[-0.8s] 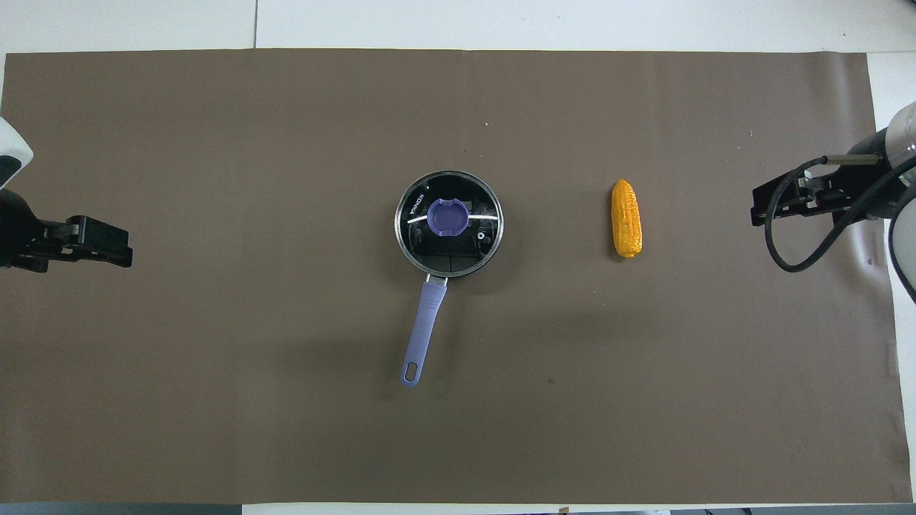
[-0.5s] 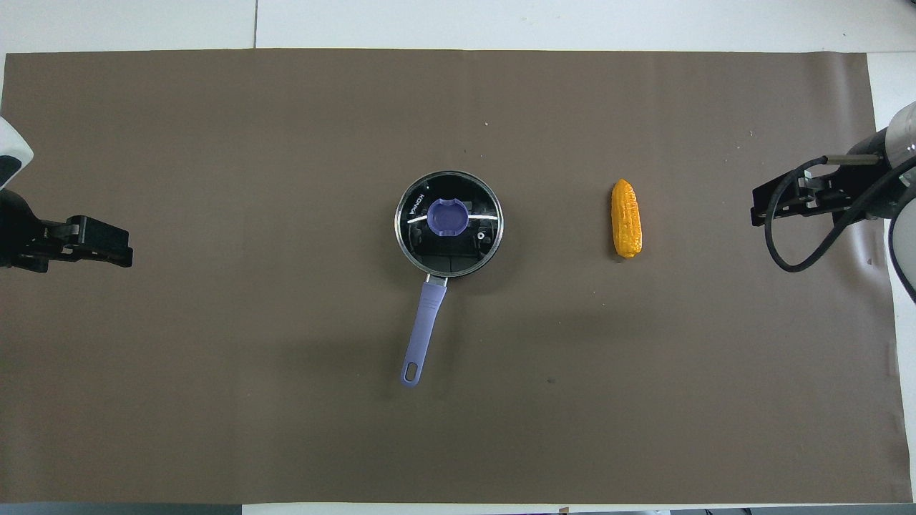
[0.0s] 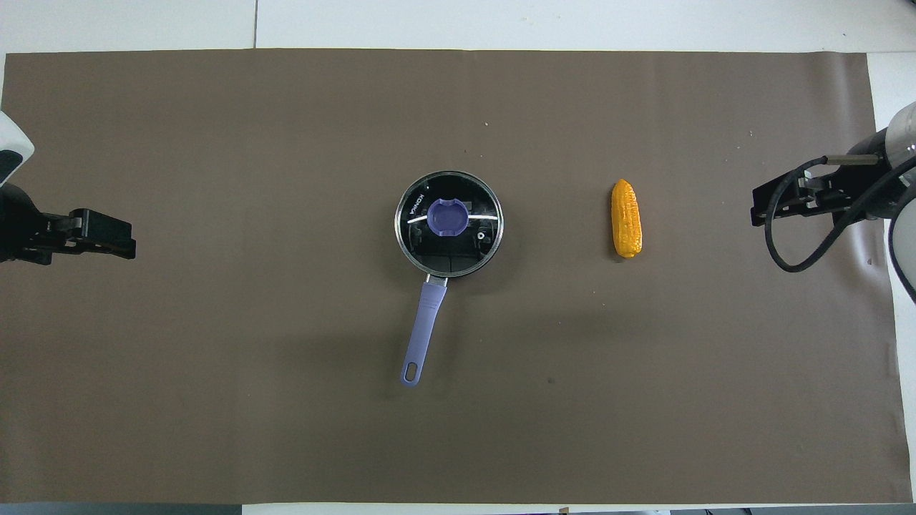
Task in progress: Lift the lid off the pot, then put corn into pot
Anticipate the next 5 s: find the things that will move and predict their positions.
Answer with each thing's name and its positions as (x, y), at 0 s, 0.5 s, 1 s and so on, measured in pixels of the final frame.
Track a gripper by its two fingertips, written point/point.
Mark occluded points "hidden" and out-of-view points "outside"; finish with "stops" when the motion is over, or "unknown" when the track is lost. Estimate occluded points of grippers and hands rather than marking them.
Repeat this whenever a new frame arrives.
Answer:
glass lid with purple knob: (449, 223) (449, 223) (449, 223) (449, 223) (449, 223) (449, 223) (449, 223) (449, 223) (450, 223) (399, 208) (310, 195)
yellow corn cob: (625, 219) (625, 219) (625, 219) (625, 219) (626, 219) (637, 208) (651, 197) (653, 199) (642, 201) (595, 201) (525, 208)
robot's left gripper: (127, 249)/(48, 255) (256, 220)/(184, 227) (419, 199)/(356, 208) (471, 212)/(412, 214) (474, 213)/(417, 209) (472, 211)/(415, 207) (471, 212)/(416, 208) (468, 213)/(428, 210) (469, 214)/(430, 211) (456, 206)/(414, 206) (324, 171)/(280, 174)
robot's right gripper: (834, 219)/(757, 218) (818, 212)/(744, 211) (708, 214)/(650, 218) (662, 224)/(612, 228) (648, 225)/(611, 228) (644, 217)/(622, 219) (671, 204)/(646, 206) (667, 207)/(642, 209) (659, 209)/(634, 211) (631, 208)/(606, 210) (527, 219)/(501, 218)

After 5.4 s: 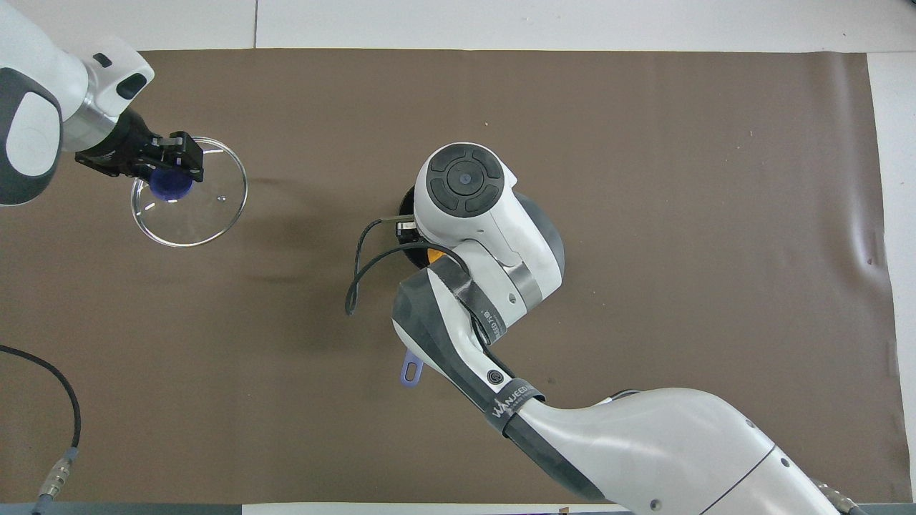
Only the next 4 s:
glass lid with purple knob: (189, 192) (172, 236) (176, 246) stops
robot's left gripper: (196, 174)/(155, 178) (170, 225)/(134, 228) (182, 236)/(147, 238) (182, 236)/(147, 237) (185, 232)/(142, 232) (151, 201)/(87, 199) (124, 254)/(50, 255) (129, 249)/(54, 250) (131, 248)/(55, 249)
robot's right gripper: (455, 235)/(432, 235) (456, 233)/(433, 233) (489, 212)/(434, 212) (647, 169)/(579, 167) (807, 201)/(721, 200) (845, 208)/(765, 212) (864, 218)/(784, 219) (862, 225)/(782, 226) (860, 226)/(781, 230)

